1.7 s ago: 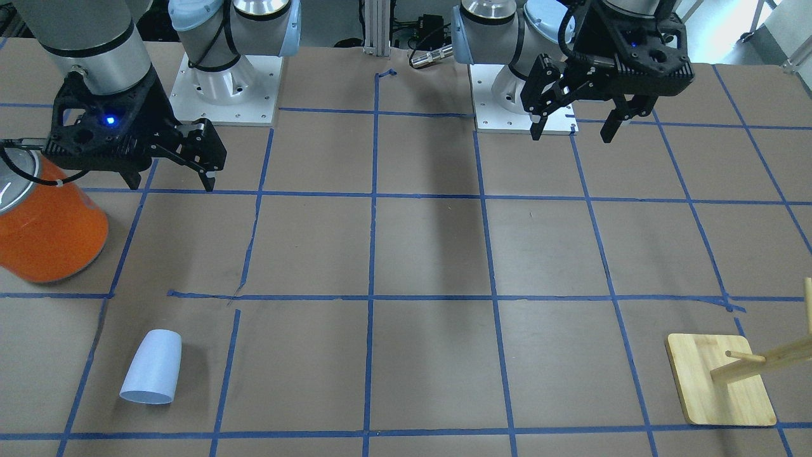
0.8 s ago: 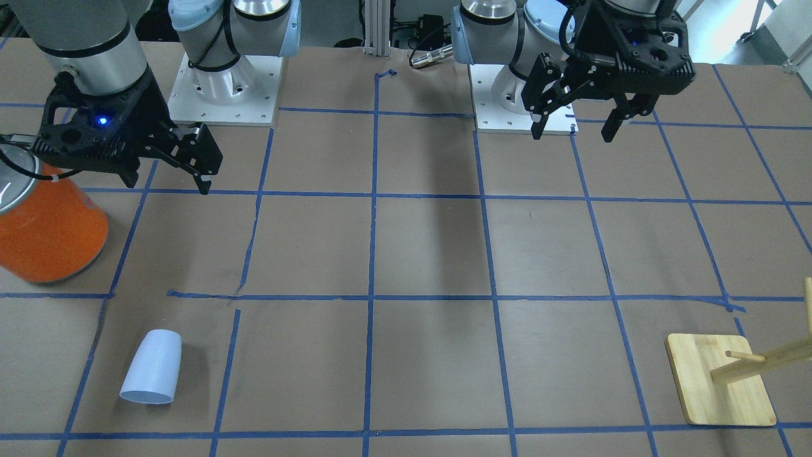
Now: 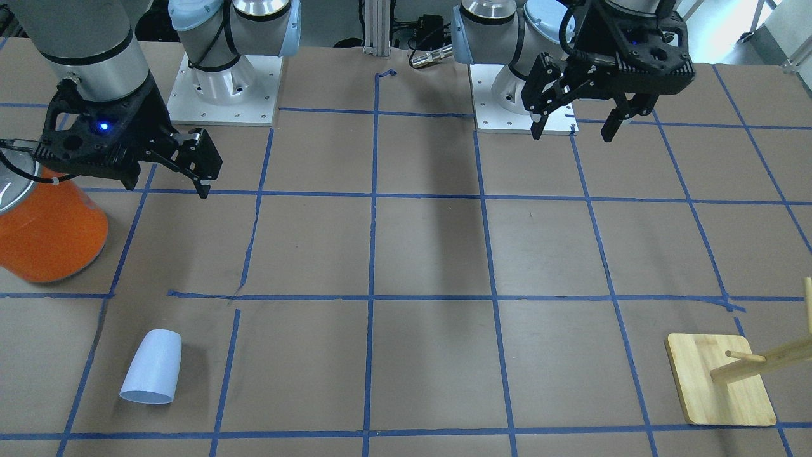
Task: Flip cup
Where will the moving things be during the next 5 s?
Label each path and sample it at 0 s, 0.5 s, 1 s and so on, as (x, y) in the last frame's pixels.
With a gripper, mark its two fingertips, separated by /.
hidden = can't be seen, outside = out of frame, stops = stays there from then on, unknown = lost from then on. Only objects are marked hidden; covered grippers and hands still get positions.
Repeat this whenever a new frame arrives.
light blue cup: (152, 367) (152, 367) (152, 367) (154, 367) (155, 368) (187, 370) (240, 374) (292, 378) (361, 356) (406, 341) (420, 338)
robot's right gripper: (204, 193)/(137, 186) (162, 250)/(99, 237) (172, 320)/(118, 308) (187, 355)/(137, 345) (187, 369)/(137, 358) (178, 383)/(136, 373) (206, 381)/(161, 381) (307, 358)/(265, 383) (384, 333)/(361, 368) (425, 315)/(414, 351) (436, 310)/(430, 345)

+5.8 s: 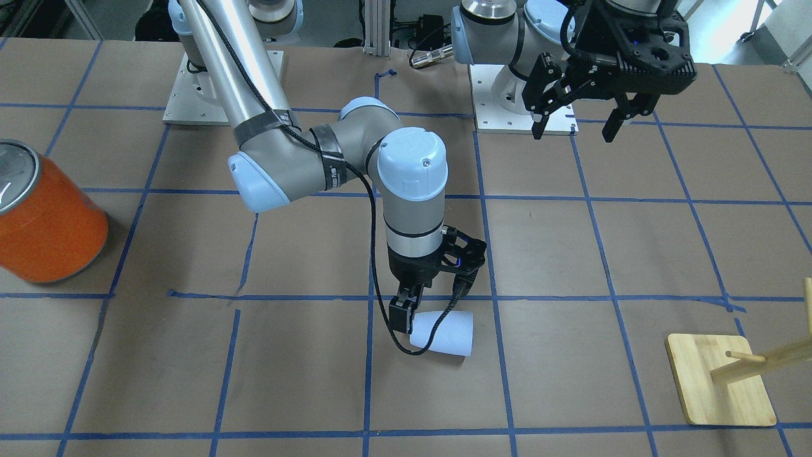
robot's left gripper: (602, 139)/(537, 137) (604, 140)/(539, 137) (602, 156)/(539, 153) (564, 216)/(509, 210) (532, 271)/(486, 256) (508, 309)/(469, 294) (497, 329)/(460, 314) (479, 334)/(447, 321) (463, 331)/(435, 319) (446, 327)/(429, 321) (439, 326)/(437, 326)
robot's right gripper: (425, 286)/(407, 327) (341, 260)/(292, 283) (234, 242)/(169, 246) (205, 205)/(139, 202) (213, 163)/(145, 158) (202, 149)/(132, 141) (203, 151)/(133, 143) (190, 155)/(121, 146) (187, 156)/(117, 146) (193, 159)/(125, 150) (197, 161)/(131, 152)

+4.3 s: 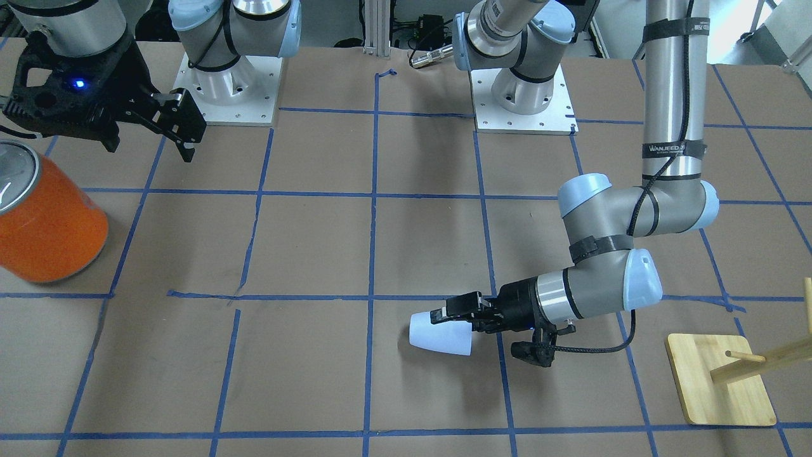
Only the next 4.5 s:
light blue cup: (441, 333) (443, 330) (464, 332) (522, 342) (572, 351) (580, 353) stops
robot's left gripper: (454, 328)/(429, 318) (438, 326)/(433, 324) (447, 330)/(446, 330) (507, 340)/(504, 340) (560, 348)/(558, 348) (569, 350)/(565, 349) (589, 349)/(558, 345) (604, 304)/(554, 297) (596, 239)/(535, 232) (595, 176)/(531, 176)
robot's right gripper: (188, 157)/(119, 147) (198, 161)/(131, 152) (196, 158)/(129, 149) (208, 146)/(140, 139) (227, 141)/(159, 137) stops

